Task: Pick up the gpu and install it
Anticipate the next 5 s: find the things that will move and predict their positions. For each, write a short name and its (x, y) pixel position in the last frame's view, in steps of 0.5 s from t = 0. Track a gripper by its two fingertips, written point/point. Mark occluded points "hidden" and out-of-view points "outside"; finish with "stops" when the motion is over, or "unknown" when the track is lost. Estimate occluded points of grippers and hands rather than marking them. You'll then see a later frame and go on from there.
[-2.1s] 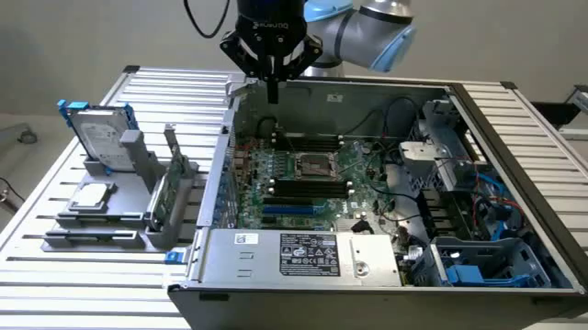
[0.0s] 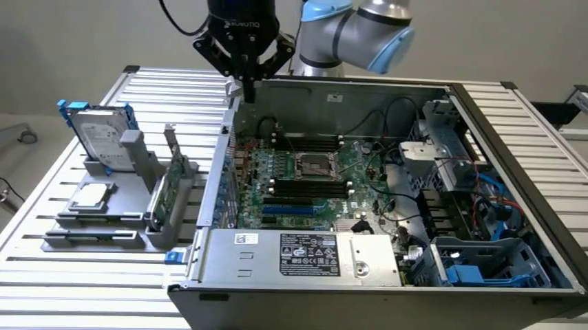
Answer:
gripper: (250, 99)/(250, 99) (234, 98)/(234, 98) (219, 98)/(218, 98) (203, 99)/(202, 99) (187, 99)/(187, 99) (171, 99)/(171, 99) (156, 100)/(155, 100) (144, 100)/(143, 100) stops

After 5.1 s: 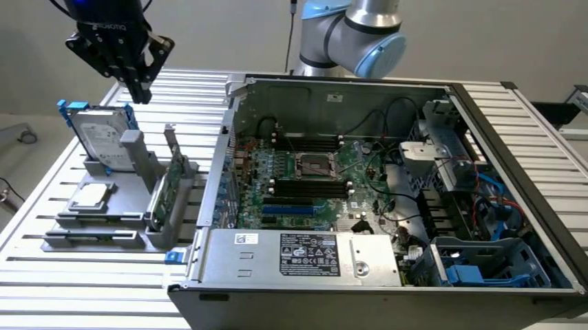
gripper: (144, 101)/(142, 100) (151, 102)/(136, 101) (154, 108)/(136, 106) (155, 114)/(137, 112) (157, 120)/(139, 119) (158, 127)/(141, 126) (160, 133)/(142, 132) (161, 138)/(143, 138) (162, 144)/(144, 144) (162, 150)/(145, 150) (163, 156)/(146, 156)

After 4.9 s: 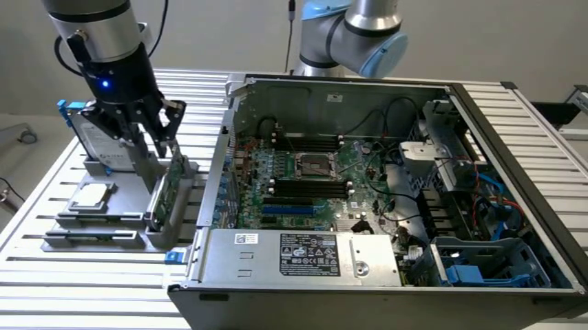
gripper: (163, 154)/(146, 154) (164, 160)/(147, 160) (165, 164)/(148, 164) (167, 168)/(150, 168) (168, 172)/(151, 172) (169, 175)/(152, 175) (169, 179)/(153, 179) (169, 182)/(153, 183) stops

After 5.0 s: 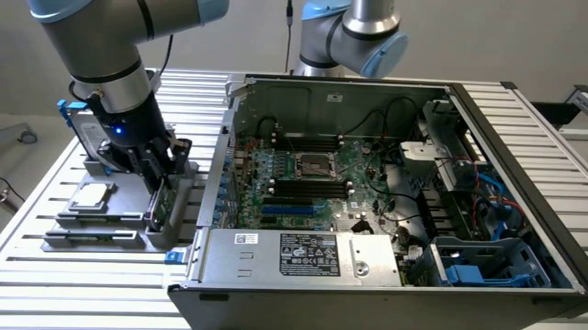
gripper: (171, 185)/(156, 185) (172, 185)/(156, 185) (172, 185)/(156, 185) (172, 185)/(156, 184) (171, 185)/(157, 184) (169, 185)/(159, 185) (169, 185)/(159, 185) (169, 184)/(159, 184) (168, 183)/(159, 183) (167, 178)/(157, 178) (165, 171)/(155, 171)

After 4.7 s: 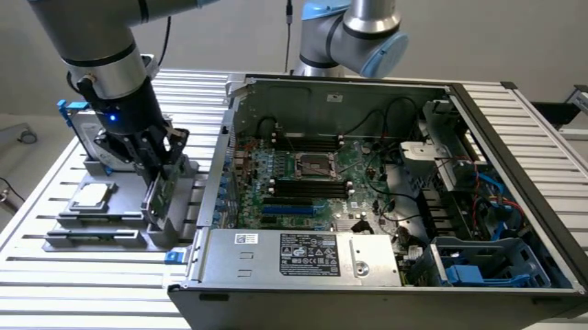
green graphics card: (163, 184) (160, 177) (157, 169) (154, 160) (160, 153) (165, 146) (171, 139) (176, 132) (188, 123) (203, 116) (218, 112)
gripper: (166, 175)/(156, 175) (164, 168)/(154, 168) (162, 161)/(151, 161) (159, 152)/(148, 151) (162, 142)/(151, 142) (170, 135)/(158, 135) (173, 123)/(161, 123) (183, 114)/(171, 113) (196, 103)/(184, 102) (211, 94)/(198, 94) (228, 93)/(215, 92)

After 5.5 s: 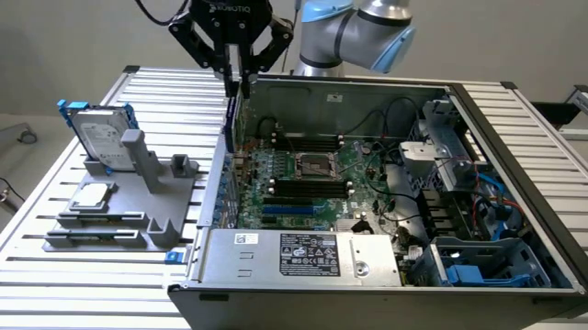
green graphics card: (234, 112) (253, 116) (272, 119) (290, 124) (307, 129) (320, 133) (322, 136) stops
gripper: (246, 94)/(233, 93) (263, 98)/(251, 97) (280, 103)/(268, 102) (296, 107)/(284, 107) (312, 112)/(300, 112) (325, 117)/(314, 116) (326, 121)/(314, 120) stops

